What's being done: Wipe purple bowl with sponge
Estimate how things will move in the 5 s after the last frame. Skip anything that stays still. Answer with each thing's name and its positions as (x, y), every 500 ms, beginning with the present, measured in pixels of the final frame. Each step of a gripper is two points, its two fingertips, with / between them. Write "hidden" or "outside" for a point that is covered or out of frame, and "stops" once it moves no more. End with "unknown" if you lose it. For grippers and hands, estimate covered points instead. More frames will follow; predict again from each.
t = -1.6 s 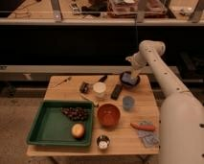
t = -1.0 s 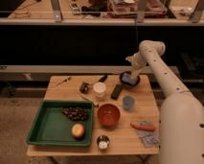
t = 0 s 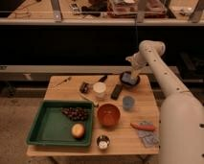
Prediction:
robot's right gripper: (131, 77)/(126, 60) (131, 77)/(126, 60) (131, 77)/(126, 60) (132, 78)/(127, 61) (133, 81)/(129, 65) (131, 81)/(129, 71) (130, 82)/(128, 69) (131, 84)/(128, 69) (131, 84)/(129, 70) (130, 86)/(128, 71) (128, 84)/(127, 75)

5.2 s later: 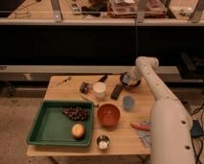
blue sponge: (130, 79) (131, 79) (133, 79) (135, 79) (137, 80) (136, 82) (134, 81) (132, 80) (134, 78) (133, 75) (128, 73)
robot's right gripper: (128, 83)/(128, 77) (130, 77)/(130, 76) (135, 68)/(135, 67) (135, 70)/(135, 69) (134, 77)/(134, 76) (135, 79)/(135, 77) (131, 77)/(131, 76) (130, 77)/(129, 76) (131, 76)/(131, 75) (133, 71)/(133, 70) (125, 69)/(125, 68)

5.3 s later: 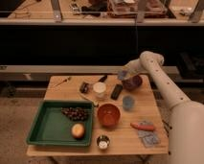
blue sponge: (124, 76) (132, 78) (133, 75) (128, 75) (123, 77) (130, 80) (133, 79) (130, 76) (124, 76) (128, 79) (132, 79)
robot's right gripper: (123, 73)/(123, 72) (131, 76)/(130, 75) (136, 74)/(135, 73) (127, 70)/(127, 69) (122, 75)/(121, 74) (129, 77)/(129, 76) (135, 77)/(135, 76) (132, 72)/(132, 71) (122, 72)/(122, 71) (126, 77)/(126, 76) (135, 80)/(134, 78)

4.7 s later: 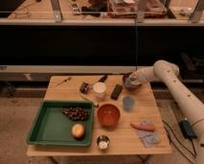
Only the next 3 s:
blue sponge: (132, 81) (132, 77) (131, 75) (124, 78) (123, 78) (126, 77) (128, 75)
robot's right gripper: (131, 79)/(130, 78) (136, 77)/(135, 76) (130, 71)/(129, 70) (121, 74)/(120, 73) (128, 78)/(128, 77) (137, 79)/(136, 78) (131, 72)/(131, 71)

